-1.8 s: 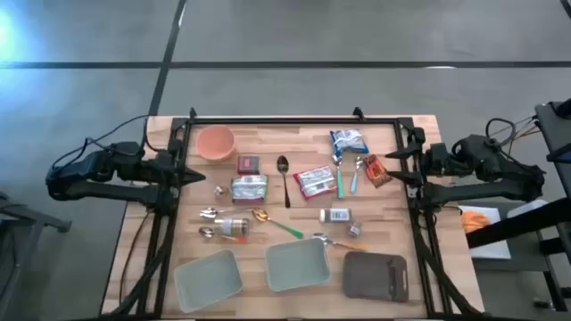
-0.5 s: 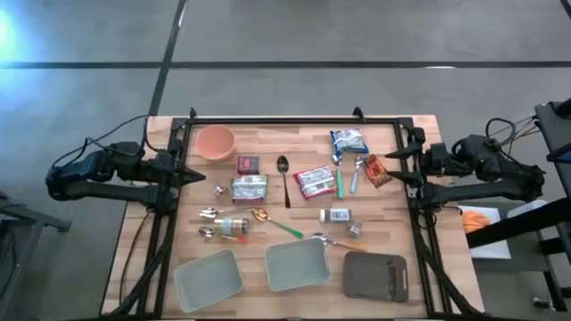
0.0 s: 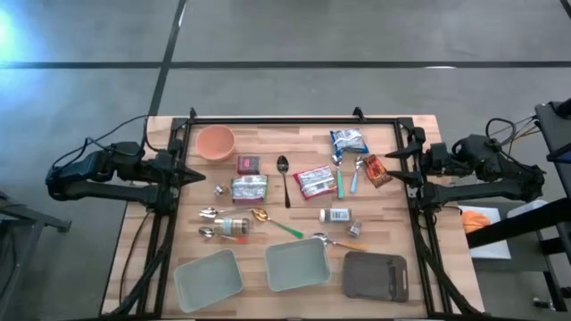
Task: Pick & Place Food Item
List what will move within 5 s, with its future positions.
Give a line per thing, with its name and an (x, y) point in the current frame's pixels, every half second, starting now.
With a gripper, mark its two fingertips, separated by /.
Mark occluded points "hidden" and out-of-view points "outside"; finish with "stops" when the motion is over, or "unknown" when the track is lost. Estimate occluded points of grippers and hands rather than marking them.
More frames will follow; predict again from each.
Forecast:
robot's left gripper: (206, 178)/(206, 178) (206, 178)/(206, 178) (215, 173)/(215, 173) (215, 174)/(215, 174) (215, 157)/(215, 157) (214, 154)/(214, 154) (214, 156)/(214, 156) (215, 156)/(215, 156) (214, 159)/(215, 160) stops
robot's right gripper: (384, 173)/(382, 158) (371, 172)/(369, 158) (352, 169)/(350, 158) (351, 169)/(349, 160) (349, 177)/(348, 168) (352, 164)/(359, 160) (361, 168)/(371, 165) (361, 172)/(371, 166) (362, 176)/(371, 170) (361, 178)/(375, 168) (365, 174)/(380, 162)

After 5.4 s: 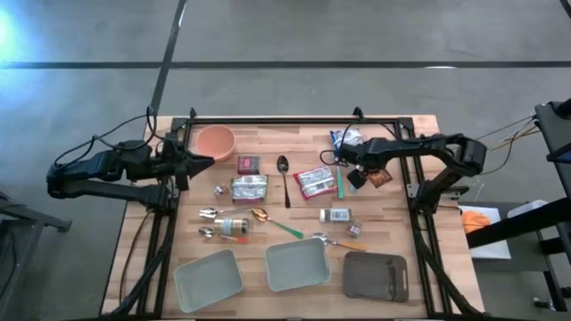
orange snack packet: (377, 171) (377, 171) (376, 170) (372, 166) (361, 155) (332, 139) (314, 137) (299, 136) (285, 135) stops
robot's left gripper: (214, 159)/(215, 162) (214, 160)/(215, 162) (214, 160)/(215, 162) (214, 160)/(215, 162) (224, 160)/(225, 163) (250, 159)/(251, 164) (264, 151)/(266, 158) (273, 145)/(280, 166) (274, 136)/(284, 158) (274, 138)/(280, 151) (277, 145)/(278, 146)
robot's right gripper: (364, 174)/(378, 161) (365, 172)/(376, 163) (370, 168)/(373, 165) (369, 166)/(370, 165) (357, 149)/(357, 149) (330, 133)/(331, 134) (309, 131)/(310, 131) (305, 126)/(304, 127) (285, 129)/(285, 129) stops

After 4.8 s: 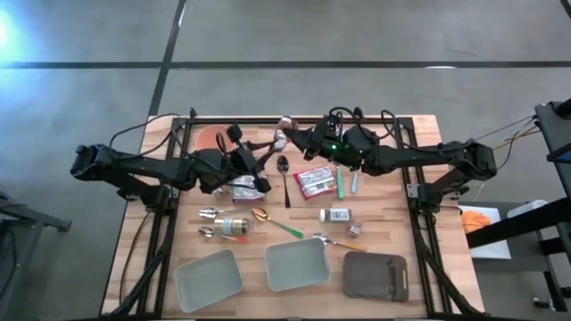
orange snack packet: (283, 135) (281, 135) (272, 152) (257, 189) (236, 225) (223, 249) (218, 261) (218, 264) (220, 267) stops
robot's left gripper: (276, 143)/(279, 147) (276, 147)/(276, 147) (262, 144)/(262, 144) (245, 177)/(245, 177) (226, 217)/(226, 217) (216, 239)/(216, 239) (215, 255)/(215, 255) (215, 261)/(215, 261) (219, 266)/(219, 266) stops
robot's right gripper: (283, 131)/(283, 132) (282, 132)/(282, 133) (280, 137)/(283, 141) (281, 150)/(289, 148) (292, 163)/(302, 155) (306, 164)/(317, 154) (311, 166)/(321, 155) (311, 171)/(321, 160) stops

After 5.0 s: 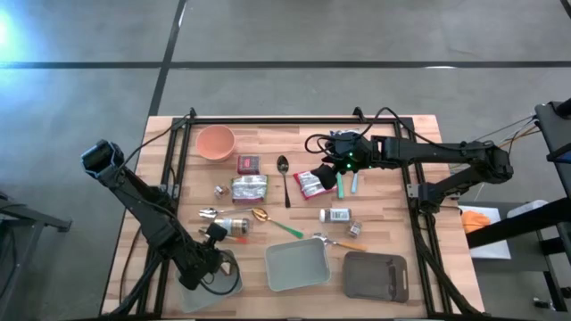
robot's left gripper: (221, 262)/(221, 262) (222, 259)/(221, 263) (226, 255)/(219, 271) (225, 252)/(221, 273) (229, 233)/(231, 252) (229, 231)/(233, 249) stops
robot's right gripper: (311, 173)/(321, 162) (311, 173)/(321, 162) (311, 175)/(321, 164) (330, 181)/(344, 172) (324, 191)/(330, 173) (318, 205)/(311, 186) (314, 211)/(302, 196) (310, 211)/(300, 202) (310, 204)/(302, 197) stops

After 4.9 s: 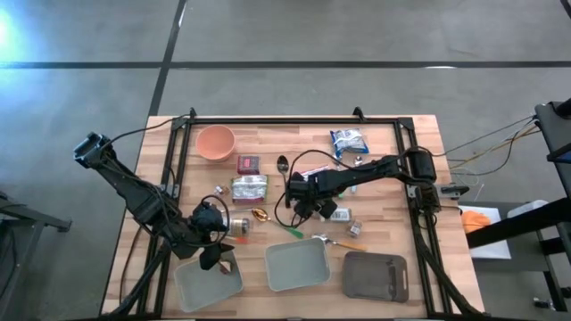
red and silver snack packet: (315, 182) (315, 181) (315, 177) (314, 175) (312, 179) (306, 199) (302, 216) (298, 232) (287, 245) (280, 258) (278, 261)
robot's right gripper: (309, 201)/(301, 195) (308, 198)/(306, 197) (308, 196)/(308, 196) (304, 193)/(304, 193) (302, 187)/(302, 187) (297, 196)/(297, 196) (297, 226)/(297, 226) (289, 248)/(289, 248) (281, 252)/(281, 252) (272, 261)/(272, 261) (270, 258)/(270, 258)

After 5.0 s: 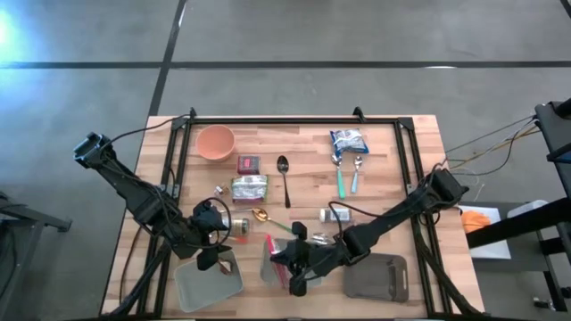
red and silver snack packet: (278, 261) (278, 257) (276, 251) (273, 245) (278, 241) (279, 238) (275, 241) (272, 248) stops
gray-green rectangular container: (293, 263) (292, 262) (291, 261) (289, 258) (290, 253) (291, 246) stops
robot's right gripper: (270, 258)/(270, 258) (270, 257)/(270, 257) (262, 255)/(262, 255) (263, 248)/(263, 248) (266, 247)/(266, 247) (267, 246)/(267, 246) (264, 256)/(264, 256) (261, 263)/(261, 262) (259, 270)/(260, 260) (258, 264)/(260, 251) (301, 221)/(304, 217)

